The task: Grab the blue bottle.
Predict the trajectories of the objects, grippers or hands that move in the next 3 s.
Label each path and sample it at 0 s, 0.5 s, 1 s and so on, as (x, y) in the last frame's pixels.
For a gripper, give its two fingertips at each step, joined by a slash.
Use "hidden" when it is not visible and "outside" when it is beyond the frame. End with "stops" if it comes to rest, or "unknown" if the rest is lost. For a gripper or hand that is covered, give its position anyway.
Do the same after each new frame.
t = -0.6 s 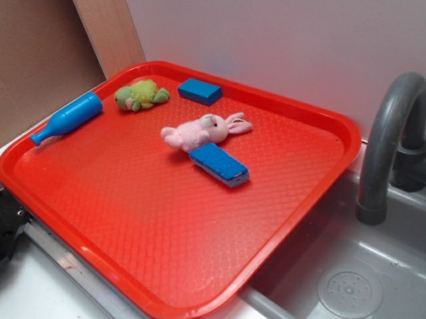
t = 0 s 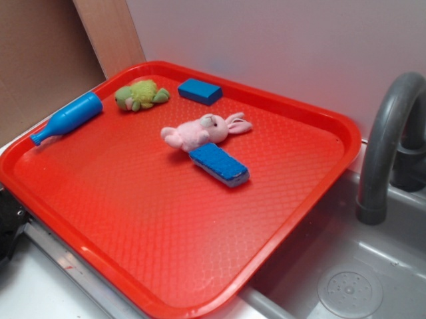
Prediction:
robot's right gripper: outside outside/(9, 47) (24, 78)/(55, 89) (54, 92)/(83, 109) (40, 102)/(70, 121) (52, 109)/(74, 125) (43, 84)/(66, 97)

